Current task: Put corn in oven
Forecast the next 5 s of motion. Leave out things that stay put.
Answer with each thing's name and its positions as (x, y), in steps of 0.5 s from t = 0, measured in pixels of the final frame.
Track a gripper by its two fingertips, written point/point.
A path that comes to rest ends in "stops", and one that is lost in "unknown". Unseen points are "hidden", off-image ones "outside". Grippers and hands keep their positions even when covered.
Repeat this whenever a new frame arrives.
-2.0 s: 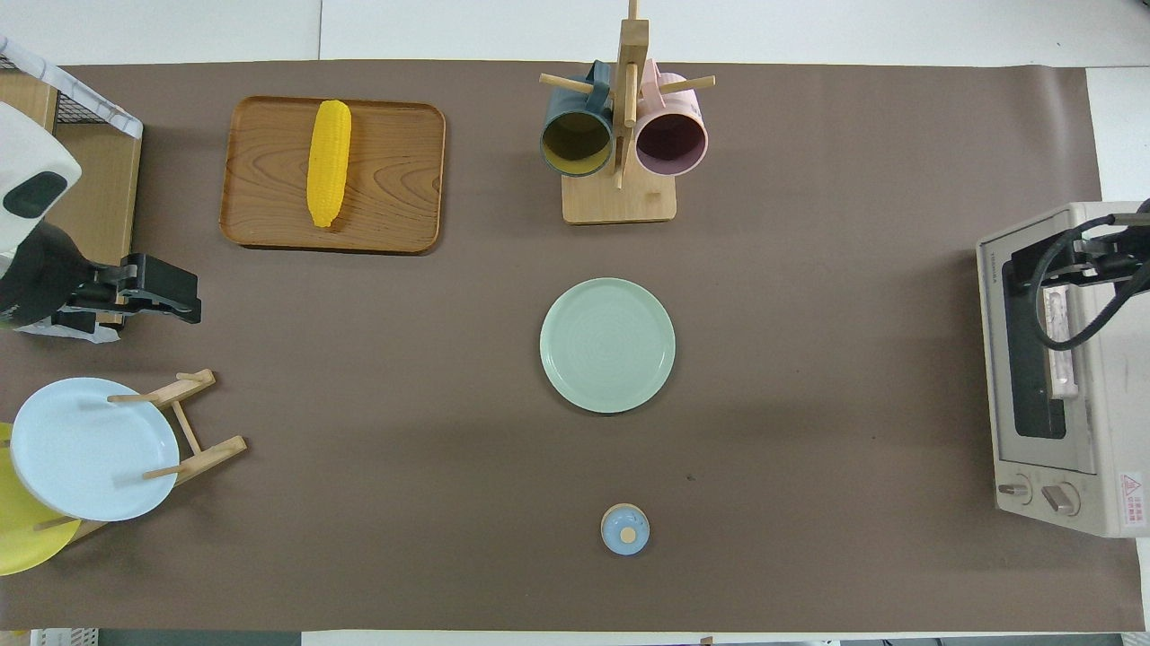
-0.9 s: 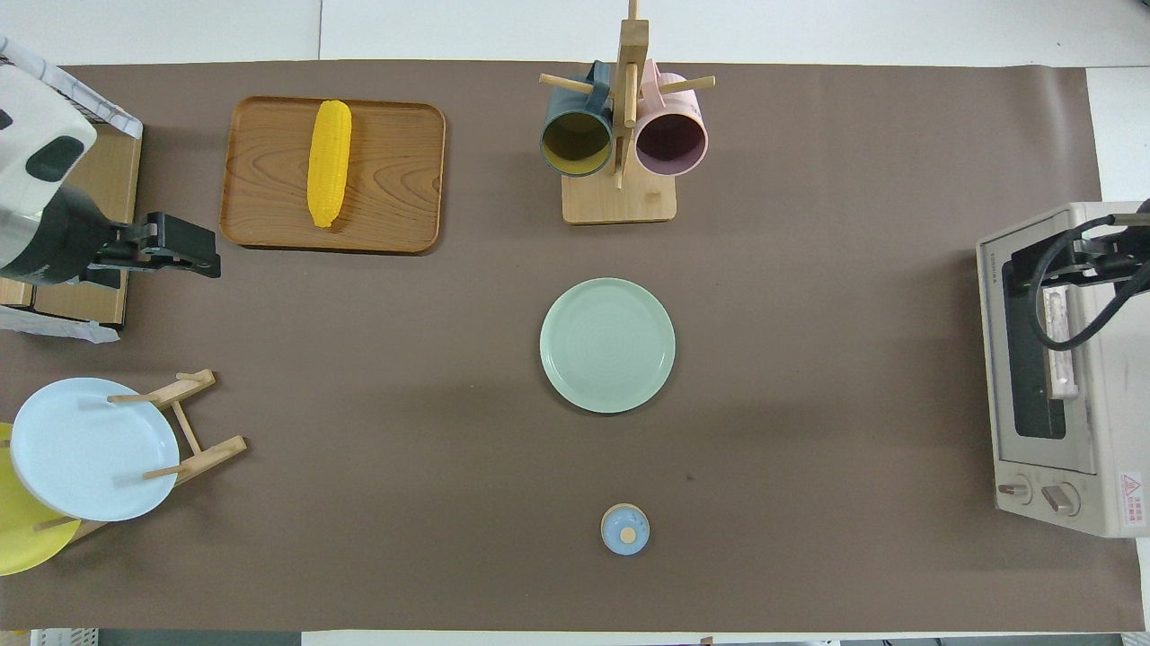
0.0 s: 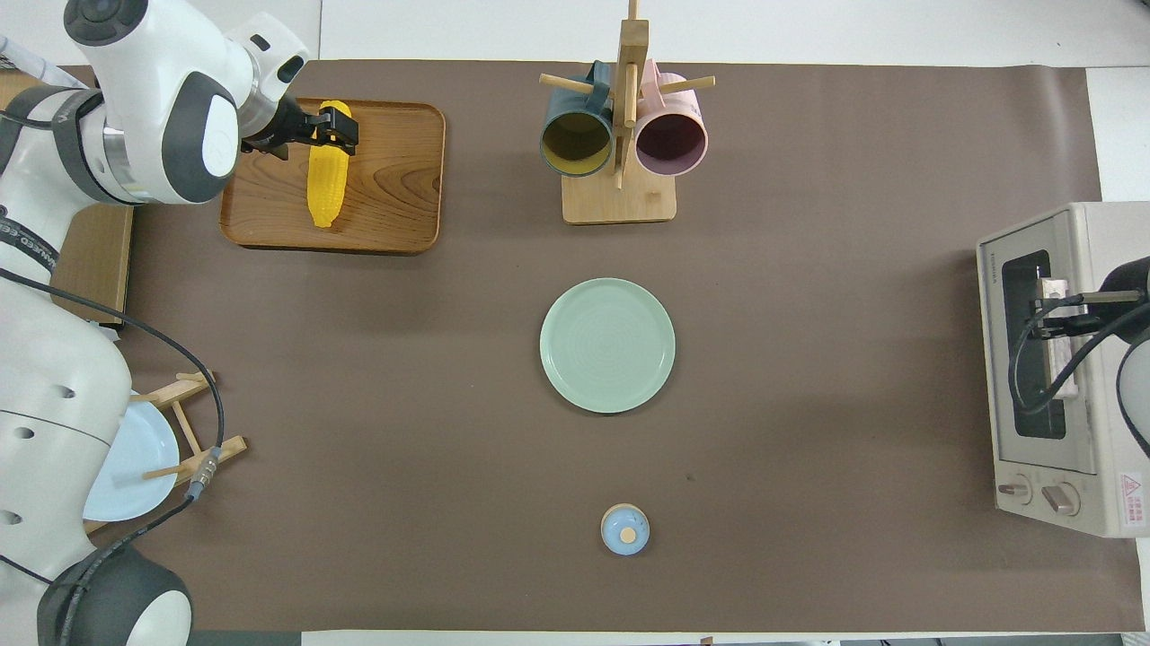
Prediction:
yellow corn cob: (329, 163) (329, 163) (331, 163) (336, 167) (378, 207) (493, 308) (588, 364) (608, 368) (605, 359) stops
toaster oven door with glass window: (1035, 341) (1035, 341) (1030, 341) (1005, 342) (955, 346) (939, 348) stops
robot's left gripper: (344, 141)/(281, 146) (351, 144)/(290, 144) (354, 151)/(296, 150) (351, 147)/(316, 148) (394, 185)/(353, 192) (556, 316)/(514, 321) (625, 358)/(586, 362) (627, 348)/(590, 352) (619, 327)/(555, 337) (535, 292)/(464, 309) (329, 256)/(247, 268)
robot's right gripper: (1051, 323)/(1031, 324) (1062, 349)/(1061, 349) (1070, 357)/(1069, 357) (1018, 352)/(1017, 352) (896, 333)/(895, 333) (870, 334)/(869, 334) (860, 328)/(860, 328) (829, 321)/(821, 320) (847, 321)/(809, 319) (833, 314)/(776, 313) (718, 293)/(646, 283)

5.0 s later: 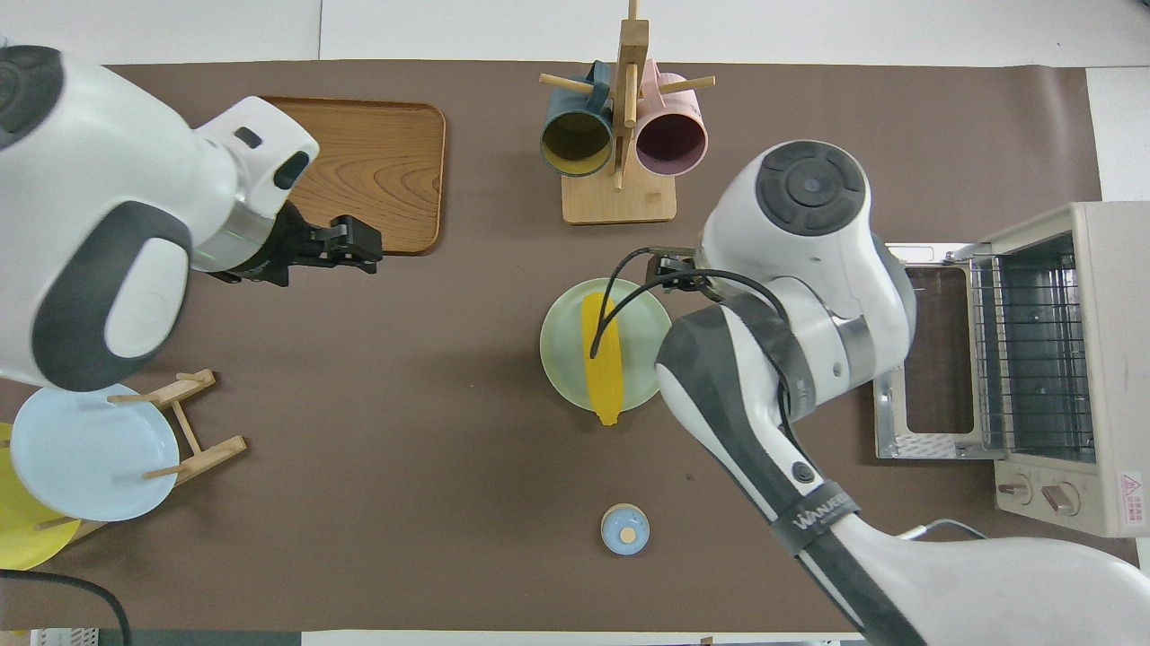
yellow corn cob: (604, 357) hidden (609, 353) (609, 353) (609, 353) (652, 350) (756, 325) hidden hidden hidden hidden
light green plate: (607, 345) hidden (607, 345) (607, 345) (607, 345) (651, 348) (752, 325) (986, 334) hidden hidden hidden
robot's left gripper: (344, 256)/(263, 268) (234, 295)/(142, 299) (204, 320)/(101, 322) (229, 311)/(131, 314) (230, 308)/(134, 311) (237, 308)/(143, 311) (233, 307)/(138, 311) (225, 297)/(128, 301) (223, 291)/(125, 297) stops
robot's right gripper: (732, 293)/(661, 283) (586, 327)/(520, 316) (579, 340)/(515, 331) (580, 352)/(533, 350) (570, 367)/(539, 367) (592, 360)/(590, 361) (720, 325)/(718, 326) (915, 336)/(913, 336) (954, 351)/(952, 351) (974, 356)/(971, 356) (985, 354)/(977, 355)

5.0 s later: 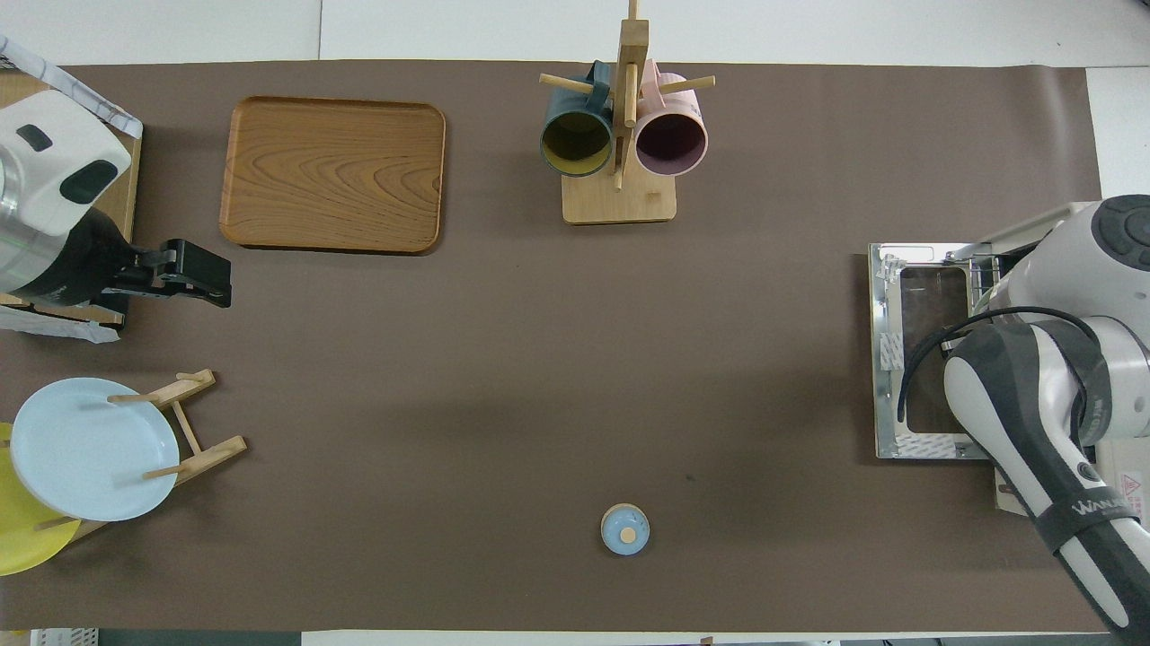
toaster oven door with glass window: (933, 350) (933, 350) (933, 350) (933, 350) (933, 350) (933, 350) (959, 345) (1008, 342) (1031, 341) stops
robot's right gripper: (983, 354)/(978, 355) (988, 344)/(956, 348) (867, 307)/(867, 307) (832, 328)/(832, 328) (854, 343)/(853, 343) (866, 341)/(866, 341) (918, 330)/(917, 330) (1028, 323)/(1027, 324) (1068, 333)/(1042, 336) (1124, 313)/(1028, 321) (1118, 302)/(1020, 306)

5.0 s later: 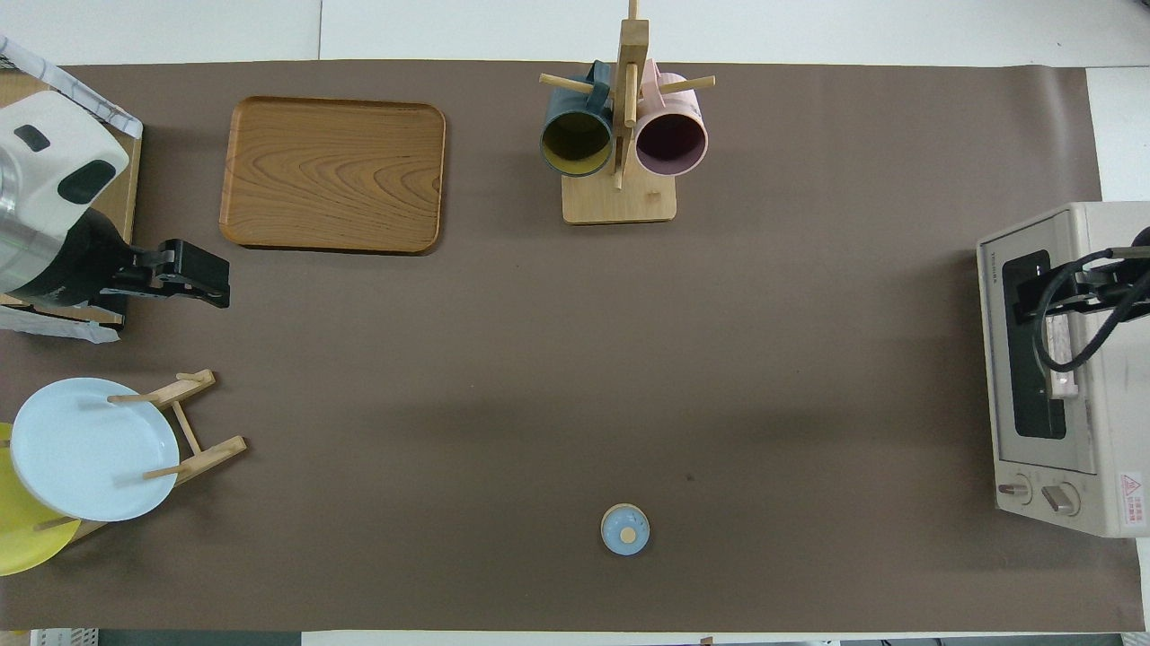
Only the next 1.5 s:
robot's right gripper: (1119, 303)/(1021, 307) (1119, 294)/(1020, 298) (1127, 293)/(1027, 295) (1139, 287)/(1037, 289)

